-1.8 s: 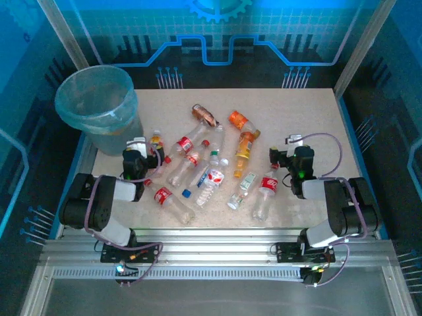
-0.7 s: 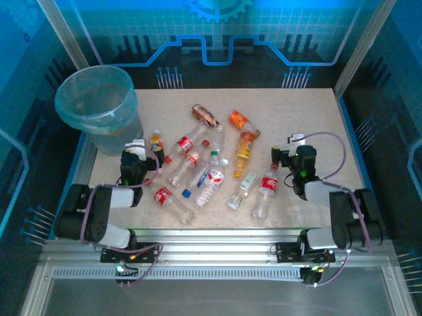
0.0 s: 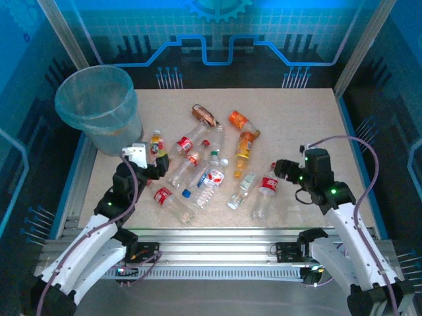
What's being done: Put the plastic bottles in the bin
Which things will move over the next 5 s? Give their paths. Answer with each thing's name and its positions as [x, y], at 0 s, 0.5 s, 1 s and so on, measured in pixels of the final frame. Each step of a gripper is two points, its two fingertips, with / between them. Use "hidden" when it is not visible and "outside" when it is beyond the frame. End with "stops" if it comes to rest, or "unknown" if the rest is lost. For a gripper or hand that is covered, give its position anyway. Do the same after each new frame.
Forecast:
clear cola bottle with red label: [266, 193] [266, 193] [262, 178] [259, 162] [254, 148] [240, 150] [216, 135] [160, 90] [108, 76] [97, 82] [108, 101]
robot's left gripper: [142, 151]/[163, 152] [172, 143]/[191, 152] [186, 136]/[205, 145] [190, 123]/[211, 129] [223, 113]/[237, 115] [231, 120]/[237, 121] [223, 115]/[228, 115] [126, 57]/[134, 55] [69, 52]/[77, 47] [63, 53]/[70, 49] [86, 80]/[92, 77]
robot's right gripper: [280, 164]/[298, 169] [264, 198]/[283, 201] [261, 204]/[274, 207] [269, 188]/[279, 190] [246, 166]/[253, 163] [234, 173]/[239, 168] [230, 168]/[243, 157] [189, 140]/[205, 123] [130, 130]/[144, 115] [123, 134]/[137, 122] [140, 147]/[156, 138]

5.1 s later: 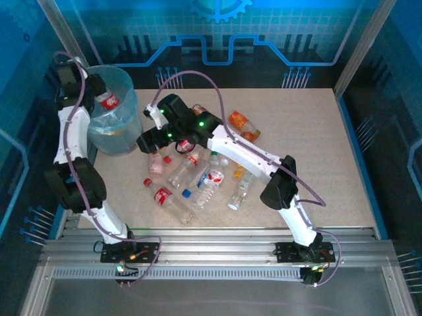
clear cola bottle with red label: [111, 105] [109, 112] [107, 119] hidden [106, 120] stops
clear cola bottle with red label: [170, 201] [170, 201] [170, 201] [170, 201] [170, 201] [170, 201] [170, 201] [169, 203] [167, 204] [187, 168] [212, 144]
robot's left gripper: [91, 84]/[97, 81] [105, 92]/[118, 87] [96, 79]/[110, 73] [119, 81]/[136, 79] [171, 128]/[186, 133] [143, 166]/[163, 166] [122, 177]/[142, 170] [120, 180]/[141, 173] [116, 174]/[136, 166] [126, 135]/[144, 128] [181, 119]/[194, 114]
robot's right gripper: [140, 145]/[156, 136] [141, 144]/[157, 135] [148, 143]/[164, 134] [200, 152]/[218, 145] [215, 175]/[228, 163] [183, 212]/[195, 198] [172, 215]/[184, 200] [169, 215]/[181, 202] [171, 213]/[179, 203] [189, 185]/[199, 176] [212, 161]/[220, 153]

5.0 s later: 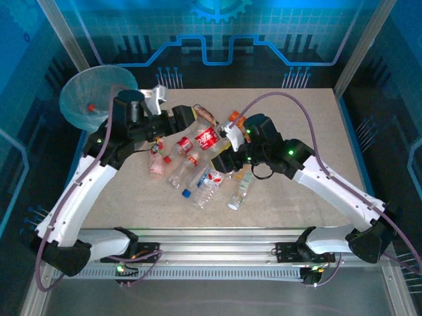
clear cola bottle with red label: [212, 144] [207, 149] [203, 144] [174, 122] [144, 99] [104, 82] [92, 99] [99, 108] [104, 116] [102, 122] [100, 124]
robot's left gripper: [182, 119]/[195, 114] [188, 116]/[195, 114] [188, 116]/[194, 114] [173, 103]/[179, 101] [104, 65]/[113, 62] [63, 50]/[73, 46] [59, 85]/[67, 80] [69, 96]/[76, 91] [84, 97]/[91, 94] [81, 100]/[96, 94] [76, 93]/[93, 86]
robot's right gripper: [212, 161]/[220, 153] [209, 167]/[215, 158] [208, 165]/[215, 157] [200, 160]/[213, 146] [160, 138]/[178, 119] [126, 146]/[144, 126] [129, 157]/[146, 137] [132, 161]/[149, 143] [133, 163]/[150, 144] [133, 163]/[150, 144] [146, 162]/[163, 143]

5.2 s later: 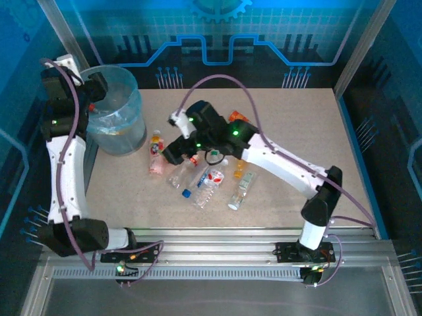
clear bottle with white cap and green label: [242, 190] [242, 190] [242, 190] [242, 190] [241, 192] [240, 193] [239, 190] [240, 181] [237, 173] [233, 169] [226, 169]
robot's left gripper: [79, 83]/[97, 77] [137, 87]/[156, 91] [194, 123]/[207, 140] [203, 164]/[204, 190] [202, 165]/[201, 191] [200, 165]/[200, 192] [199, 159]/[201, 186] [200, 148]/[205, 176] [205, 143]/[207, 170] [210, 149]/[210, 173] [211, 153]/[210, 175]
robot's right gripper: [166, 153]/[184, 137] [220, 161]/[236, 144] [244, 167]/[250, 143] [254, 198]/[245, 175] [249, 200]/[238, 180] [249, 199]/[241, 184] [249, 197]/[244, 183] [244, 190]/[245, 173] [236, 180]/[237, 162] [234, 185]/[233, 166] [228, 185]/[225, 166]

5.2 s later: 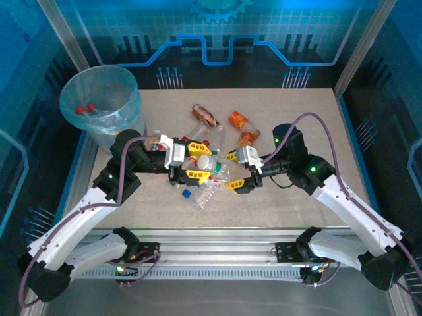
clear bottle with white cap and green label: [224, 169] [222, 161] [198, 127] [151, 91] [112, 84] [107, 104] [115, 115] stops
robot's left gripper: [211, 154]/[211, 173] [213, 152]/[213, 162] [192, 116]/[198, 125] [135, 81]/[146, 83] [76, 71]/[86, 67] [92, 97]/[100, 94] [110, 103]/[117, 100] [103, 98]/[118, 93] [91, 90]/[107, 83] [88, 75]/[107, 70] [172, 102]/[189, 107]
robot's right gripper: [226, 184]/[224, 165] [224, 184]/[221, 157] [218, 156]/[225, 125] [193, 149]/[202, 121] [149, 153]/[157, 128] [141, 143]/[158, 128] [148, 154]/[166, 140] [147, 152]/[165, 138] [149, 151]/[167, 136] [191, 133]/[212, 126] [242, 139]/[265, 141]

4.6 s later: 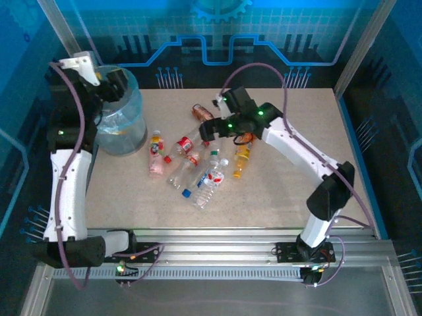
yellow juice bottle: [243, 153] [243, 153] [243, 153] [245, 155] [245, 146] [227, 135] [221, 134] [187, 115] [123, 80] [102, 90] [106, 98]
robot's left gripper: [99, 75]/[119, 72] [181, 106]/[197, 111] [195, 117]/[211, 125] [195, 118]/[211, 126] [193, 109]/[212, 114] [205, 111]/[221, 114] [215, 114]/[223, 116] [194, 101]/[204, 103] [93, 57]/[108, 54] [73, 72]/[87, 67] [96, 91]/[108, 88]
robot's right gripper: [204, 134]/[226, 128] [242, 143]/[264, 145] [237, 152]/[255, 156] [238, 159]/[251, 162] [241, 149]/[253, 151] [219, 148]/[227, 141] [215, 150]/[223, 140] [212, 149]/[228, 133] [174, 139]/[190, 118] [153, 154]/[167, 131] [155, 156]/[170, 133]

